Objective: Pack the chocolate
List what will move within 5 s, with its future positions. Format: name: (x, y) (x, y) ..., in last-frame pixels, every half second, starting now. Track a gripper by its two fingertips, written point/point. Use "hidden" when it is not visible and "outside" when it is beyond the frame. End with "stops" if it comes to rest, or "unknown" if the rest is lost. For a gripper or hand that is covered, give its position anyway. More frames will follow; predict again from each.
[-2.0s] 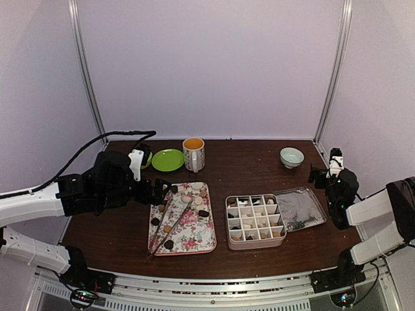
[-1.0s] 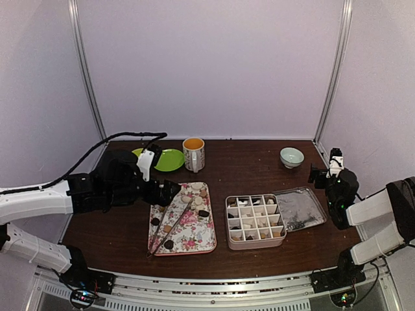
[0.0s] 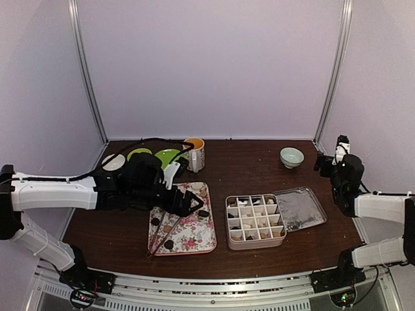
pink bunny tin lid: (298, 209) (298, 209) (298, 209) (298, 209) (296, 208) (296, 201) (303, 186) (302, 171) (278, 167) (262, 167) (251, 164)
robot's left gripper: (184, 196)/(203, 205) (192, 205)/(210, 215) (196, 202)/(213, 211) (196, 203)/(213, 212) (197, 204)/(213, 214) (197, 206)/(213, 216) (200, 195)/(218, 205) (204, 186)/(221, 195) (211, 173)/(228, 180) (221, 169)/(233, 170) (229, 168)/(230, 168)
robot's right gripper: (318, 153)/(341, 157) (313, 172)/(336, 174) (313, 193)/(328, 193) (312, 196)/(322, 196) (312, 195)/(313, 195) (317, 189)/(317, 189) (324, 166)/(324, 166) (325, 148)/(325, 148) (304, 144)/(304, 144) (288, 143)/(289, 143) (284, 148)/(289, 148)

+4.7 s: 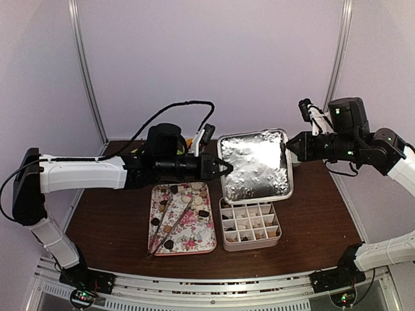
pink bunny tin lid: (255, 167) (248, 162) (230, 157) (218, 163) (215, 158) (213, 155) (213, 156) (216, 154) (228, 146) (250, 142) (251, 162)
robot's left gripper: (229, 168)/(231, 168) (223, 165)/(224, 165) (204, 161)/(206, 160) (194, 166)/(196, 165) (187, 156)/(189, 155) (186, 160)/(188, 158) (186, 162)/(187, 159) (186, 161)/(188, 157) (163, 160)/(172, 145) (142, 153)/(152, 148) (154, 166)/(166, 166)
robot's right gripper: (286, 145)/(287, 145) (285, 150)/(296, 148) (304, 136)/(326, 128) (259, 178)/(279, 143) (234, 212)/(244, 173) (223, 196)/(228, 177) (223, 185)/(226, 175) (222, 181)/(222, 178) (239, 167)/(240, 165) (272, 164)/(274, 161) (272, 178)/(273, 175)

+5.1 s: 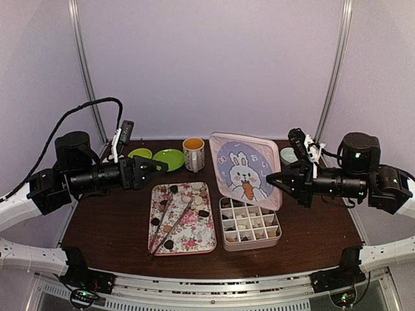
pink bunny tin lid: (246, 170) (236, 185) (240, 205) (244, 212) (246, 213) (248, 213) (249, 215) stops
robot's left gripper: (156, 166)/(167, 167) (177, 191)/(189, 193) (185, 207)/(201, 208) (201, 219)/(215, 220) (208, 222)/(221, 222) (215, 220)/(226, 220) (218, 223)/(227, 223) (220, 221)/(228, 220) (220, 217)/(225, 216) stops
robot's right gripper: (267, 179)/(268, 177) (256, 182)/(257, 182) (256, 197)/(257, 197) (260, 205)/(261, 205) (263, 201)/(263, 202) (265, 205)/(267, 205) (270, 204)/(278, 204) (274, 198)/(284, 198) (271, 200)/(280, 201) (269, 200)/(277, 202) (267, 201)/(275, 202)

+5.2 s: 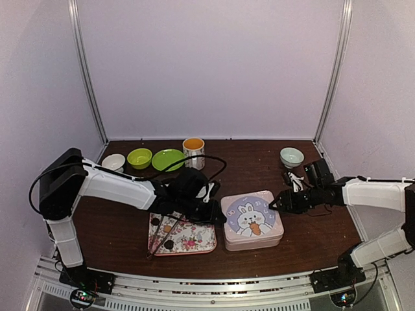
robot's left gripper: (223, 221)/(226, 221) (225, 224)/(227, 223) (225, 224)/(227, 223) (225, 223)/(227, 223) (225, 222)/(227, 222) (224, 220)/(227, 220) (223, 216)/(226, 216) stops
robot's right gripper: (270, 207)/(278, 208) (273, 213)/(279, 215) (277, 219)/(284, 221) (277, 230)/(281, 232) (278, 231)/(280, 232) (276, 215)/(284, 219) (271, 188)/(281, 193) (264, 188)/(270, 193) (267, 192)/(270, 196) stops

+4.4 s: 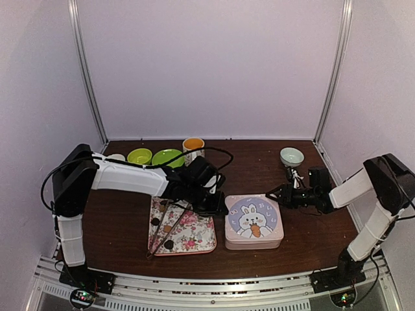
robot's left gripper: (225, 213)/(227, 213) (224, 213)/(226, 213) (224, 213)/(227, 213) (224, 213)/(227, 213) (224, 213)/(227, 213) (224, 211)/(230, 211) (226, 202)/(229, 201) (231, 198)/(236, 197) (221, 194)/(232, 196) (220, 212)/(220, 212) (219, 220)/(220, 220)
robot's right gripper: (266, 195)/(270, 198) (267, 193)/(269, 196) (267, 194)/(269, 196) (268, 194)/(269, 197) (269, 194)/(270, 197) (271, 196)/(271, 200) (272, 201)/(272, 204) (273, 202)/(278, 206) (279, 198)/(286, 198) (280, 203)/(281, 203) (280, 202)/(280, 202)

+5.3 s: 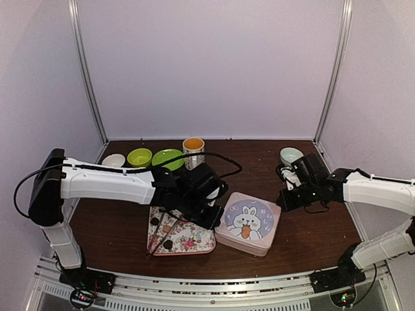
robot's left gripper: (218, 224)/(218, 224) (214, 229)/(214, 229) (223, 227)/(223, 227) (225, 215)/(225, 215) (235, 192)/(235, 192) (240, 196)/(240, 196) (239, 193)/(239, 193) (229, 191)/(229, 191) (180, 164)/(185, 165) (116, 148)/(145, 155) (80, 172)/(106, 176)
robot's right gripper: (277, 203)/(277, 203) (274, 209)/(274, 209) (267, 235)/(268, 235) (267, 243)/(268, 243) (266, 246)/(266, 246) (274, 222)/(274, 222) (279, 202)/(279, 202) (282, 194)/(282, 194) (305, 164)/(306, 164) (305, 166)/(330, 164) (312, 170)/(335, 169)

